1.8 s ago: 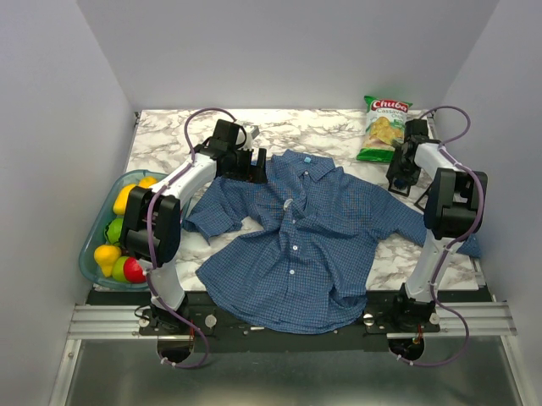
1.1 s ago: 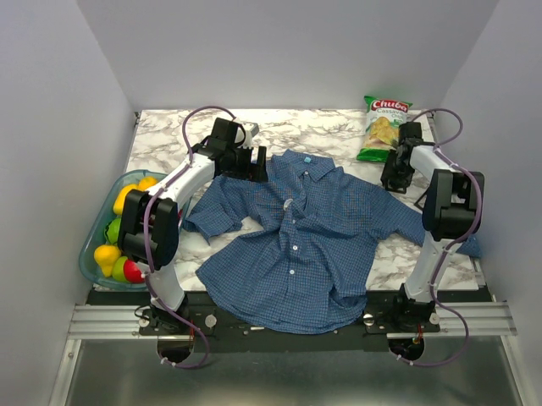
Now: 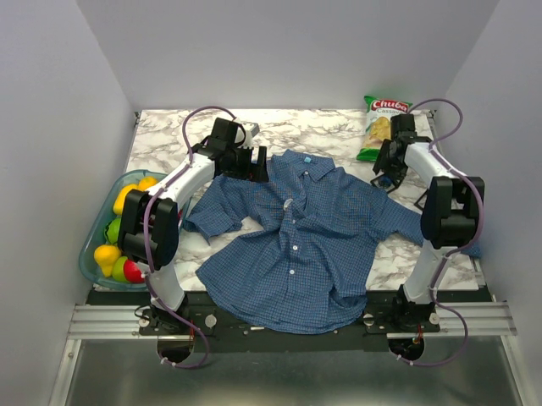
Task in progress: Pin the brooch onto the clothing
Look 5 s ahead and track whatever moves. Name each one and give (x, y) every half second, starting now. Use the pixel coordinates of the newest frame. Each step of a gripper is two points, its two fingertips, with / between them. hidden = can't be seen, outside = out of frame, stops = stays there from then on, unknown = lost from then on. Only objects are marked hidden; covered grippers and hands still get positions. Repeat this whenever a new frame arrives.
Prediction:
robot's right gripper: (378, 174)/(391, 178) (379, 179)/(392, 183) (383, 180)/(395, 184) (390, 182)/(390, 182) (391, 181)/(394, 182) (391, 176)/(403, 179) (390, 177)/(402, 179) (386, 180)/(401, 183) (370, 185)/(386, 188) (375, 178)/(391, 184) (376, 178)/(392, 184)

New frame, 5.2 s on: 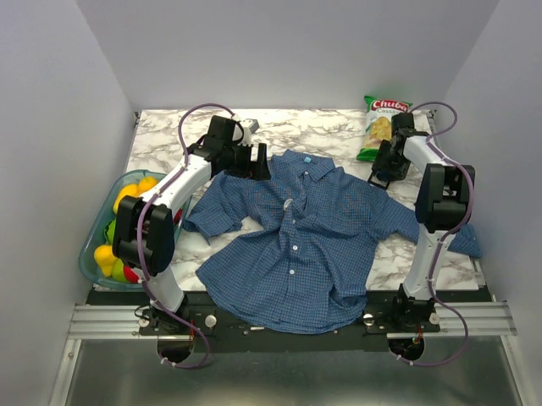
black hinged display box: (384, 174) (381, 172) (382, 165) (377, 161) (375, 171) (373, 176) stops
robot's right gripper: (376, 175)/(392, 180) (378, 175)/(389, 178) (379, 177)/(390, 180) (377, 165)/(388, 168) (371, 181)/(382, 184) stops

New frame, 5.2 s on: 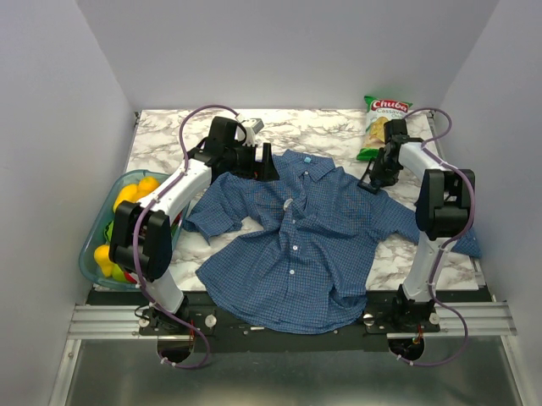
round white brooch: (288, 204) (288, 204) (288, 204) (288, 204) hidden hidden hidden hidden hidden (289, 194) (306, 207)
robot's left gripper: (259, 173)/(279, 177) (259, 172)/(279, 176) (259, 172)/(279, 176) (267, 169)/(287, 180) (288, 186)/(306, 210) (285, 185)/(302, 208) (287, 191)/(292, 198) (291, 196)/(291, 196) (294, 199)/(294, 199) (287, 200)/(287, 200) (304, 213)/(304, 213)
robot's right gripper: (374, 183)/(382, 186) (379, 183)/(381, 184) (380, 180)/(380, 180) (379, 166)/(379, 166) (321, 178)/(321, 178) (299, 185)/(299, 185) (295, 187)/(295, 187) (295, 187)/(296, 187) (293, 190)/(300, 193) (311, 185)/(324, 188) (306, 194)/(317, 190)

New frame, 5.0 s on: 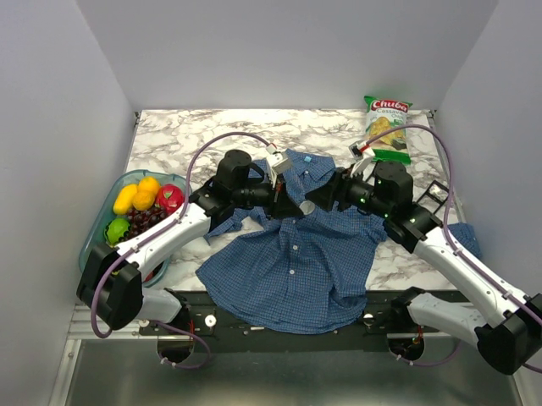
round white brooch: (307, 207) (309, 212) (311, 209) (311, 210) (311, 210) (309, 212) (307, 215) stops
robot's left gripper: (304, 213)/(304, 213) (307, 217)/(307, 217) (308, 214)/(308, 214) (308, 216)/(308, 216) (308, 216)/(308, 216) (308, 217)/(308, 217) (306, 222)/(306, 222) (304, 224)/(304, 224) stops
robot's right gripper: (306, 195)/(317, 190) (307, 208)/(315, 200) (310, 217)/(315, 210) (311, 216)/(314, 212) (312, 213)/(313, 211) (311, 212)/(311, 212) (309, 216)/(309, 216) (307, 218)/(307, 218) stops

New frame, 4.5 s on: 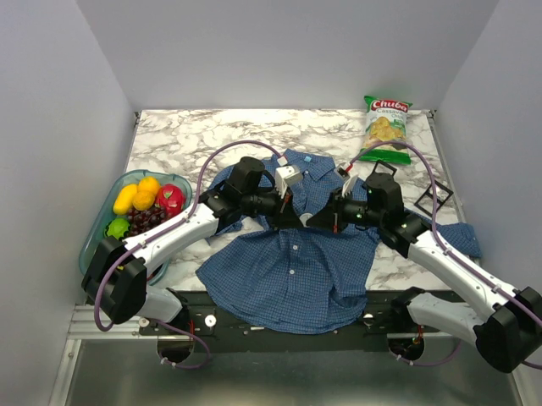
round white brooch: (306, 220) (307, 219) (308, 218) (299, 208) (292, 205) hidden hidden hidden hidden hidden hidden
robot's left gripper: (305, 227)/(305, 227) (305, 227)/(305, 227) (305, 224)/(305, 224) (296, 214)/(296, 214) (270, 209)/(270, 209) (269, 216)/(269, 216) (279, 215)/(279, 215) stops
robot's right gripper: (307, 221)/(307, 221) (307, 222)/(309, 221) (309, 217)/(319, 212) (326, 200)/(342, 195) (324, 213)/(340, 209) (325, 213)/(341, 209) (327, 214)/(342, 210) (329, 217)/(345, 212) (330, 217)/(345, 212) (332, 220)/(348, 216) (335, 221)/(352, 217)

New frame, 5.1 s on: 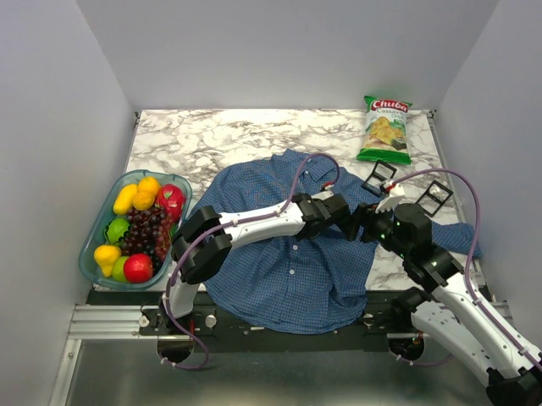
robot's left gripper: (279, 217)/(279, 217) (277, 218)/(277, 218) (278, 218)/(278, 218) (281, 222)/(281, 222) (286, 228)/(286, 228) (302, 228)/(302, 228) (306, 227)/(306, 227) (306, 225)/(306, 225) (298, 223)/(298, 223) (303, 228)/(303, 228) (304, 228)/(304, 228)
robot's right gripper: (336, 221)/(353, 217) (339, 224)/(356, 221) (341, 223)/(359, 221) (342, 223)/(359, 221) (335, 225)/(351, 222) (329, 225)/(345, 221) (329, 225)/(344, 221) (326, 225)/(341, 222) (315, 230)/(329, 225) (308, 227)/(317, 223) (307, 227)/(313, 223)

